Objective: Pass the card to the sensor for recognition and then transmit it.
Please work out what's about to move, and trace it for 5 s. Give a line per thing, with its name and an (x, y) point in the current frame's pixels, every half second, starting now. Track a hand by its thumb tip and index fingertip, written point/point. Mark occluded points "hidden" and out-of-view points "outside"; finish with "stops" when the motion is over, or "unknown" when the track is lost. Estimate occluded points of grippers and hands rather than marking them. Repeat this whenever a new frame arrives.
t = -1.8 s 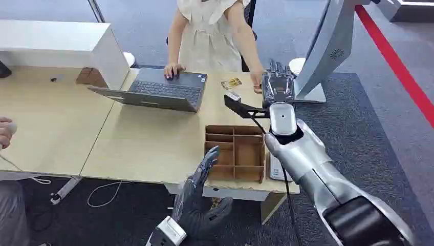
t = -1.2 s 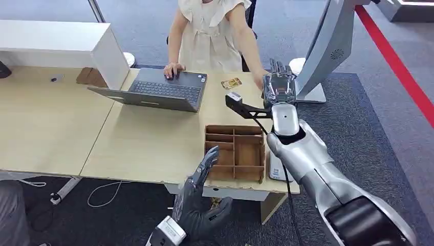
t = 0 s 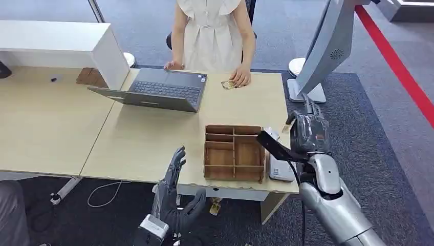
tan access card: (288, 127) (295, 135) (302, 143) (303, 150) (299, 161) (292, 165) (287, 164) (290, 143) (290, 117) (286, 103) hidden
left robot hand: (203, 190)/(183, 147) (201, 192)/(182, 150) (199, 195)/(180, 152) (199, 194)/(181, 151) (201, 193)/(182, 150) (202, 193)/(183, 149) (203, 194)/(185, 151) (203, 193)/(185, 150) (212, 193)/(195, 149) (232, 197)/(218, 149) (244, 199)/(232, 150)
right robot hand: (289, 125)/(289, 120) (296, 134)/(295, 128) (303, 143)/(302, 137) (303, 149)/(302, 143) (299, 160)/(297, 154) (293, 163)/(290, 158) (288, 163)/(286, 158) (291, 142)/(289, 137) (292, 117)/(289, 111) (283, 98)/(279, 91) (269, 91)/(266, 84)
human hand on the left: (182, 67)/(170, 69) (184, 68)/(175, 71) (186, 70)/(180, 73) stops
human hand on the right: (231, 79)/(235, 86) (232, 77)/(236, 84) (233, 75)/(236, 83) (232, 76)/(234, 83) (230, 77)/(234, 84) (231, 77)/(235, 84) (231, 77)/(235, 84) (231, 77)/(235, 84) (231, 77)/(235, 84) (233, 77)/(238, 82) (239, 75)/(246, 78)

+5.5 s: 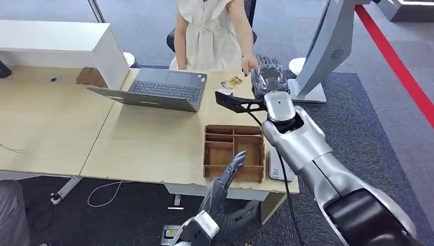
tan access card: hidden hidden hidden (278, 81) (276, 72) (254, 67) (237, 74) (233, 81) (230, 83) stops
left robot hand: (257, 202)/(245, 152) (245, 202)/(234, 152) (231, 200)/(218, 151) (218, 190)/(204, 145) (217, 191)/(203, 146) (212, 193)/(197, 148) (201, 190)/(183, 148) (193, 186)/(172, 145) stops
right robot hand: (256, 84)/(253, 76) (256, 83)/(253, 75) (261, 81)/(259, 73) (282, 82)/(282, 69) (286, 82)/(293, 52) (301, 90)/(314, 52) (304, 122)/(320, 74) (301, 145)/(319, 92) (275, 136)/(291, 90) (251, 130)/(260, 88) (247, 133)/(253, 93)
human hand on the right: (245, 73)/(253, 75) (245, 78)/(253, 80) (252, 80)/(259, 82) (273, 77)/(279, 79) (272, 73)/(279, 75) (252, 67)/(256, 72) (239, 70)/(240, 76) (230, 73)/(235, 82) (226, 76)/(231, 84) stops

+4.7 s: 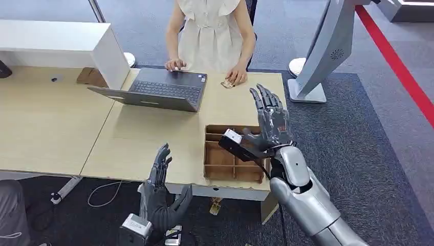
left robot hand: (189, 185)/(167, 144) (190, 186)/(170, 146) (186, 183)/(165, 144) (185, 181)/(163, 142) (188, 182)/(167, 142) (193, 187)/(174, 145) (199, 191)/(181, 148) (202, 192)/(185, 149) (205, 193)/(190, 149) stops
right robot hand: (245, 130)/(251, 89) (249, 135)/(255, 95) (256, 138)/(263, 98) (257, 144)/(263, 104) (255, 149)/(257, 110) (257, 152)/(257, 113) (260, 154)/(261, 115) (258, 153)/(258, 114) (253, 150)/(252, 113) (248, 145)/(245, 113) (248, 141)/(245, 119)

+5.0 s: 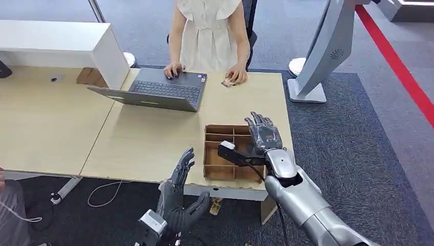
wooden desk organizer: (234, 154) (235, 159) (239, 157) (242, 155) (246, 153) (249, 152) (251, 152) (253, 152) (257, 152) (262, 153) (266, 153)
right robot hand: (248, 141)/(245, 119) (247, 133)/(246, 124) (251, 131)/(250, 122) (255, 128)/(254, 120) (260, 126)/(258, 118) (264, 125)/(262, 118) (265, 126)/(263, 118) (268, 125)/(266, 117) (272, 125)/(270, 116) stops
bystander's hand: (3, 169)/(3, 177) (4, 168)/(5, 175) (6, 166)/(7, 173) (8, 165)/(9, 171) (8, 164)/(9, 170) (8, 164)/(9, 171) (9, 165)/(10, 171) (8, 164)/(9, 170) outside outside outside

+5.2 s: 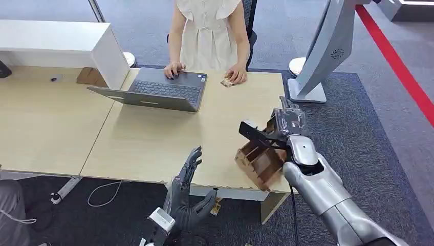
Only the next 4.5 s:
left robot hand: (215, 190)/(200, 147) (216, 190)/(202, 147) (218, 191)/(205, 148) (221, 193)/(208, 149) (223, 195)/(211, 149) (228, 198)/(217, 150) (230, 198)/(219, 150) (229, 196)/(216, 149) (227, 194)/(212, 148) (224, 194)/(209, 148)
right robot hand: (274, 122)/(273, 114) (273, 122)/(272, 115) (271, 115)/(269, 108) (268, 103)/(265, 95) (264, 90)/(262, 82) (258, 88)/(255, 81) (251, 88)/(249, 81) (245, 88)/(243, 81) (238, 83)/(238, 66) (232, 73)/(237, 37)
human hand on the right: (225, 76)/(230, 82) (225, 76)/(230, 82) (225, 76)/(230, 81) (225, 76)/(230, 81) (225, 76)/(230, 81) (237, 75)/(244, 79) (241, 76)/(248, 79) (237, 79)/(243, 82) (233, 77)/(238, 80) (231, 68)/(235, 71)

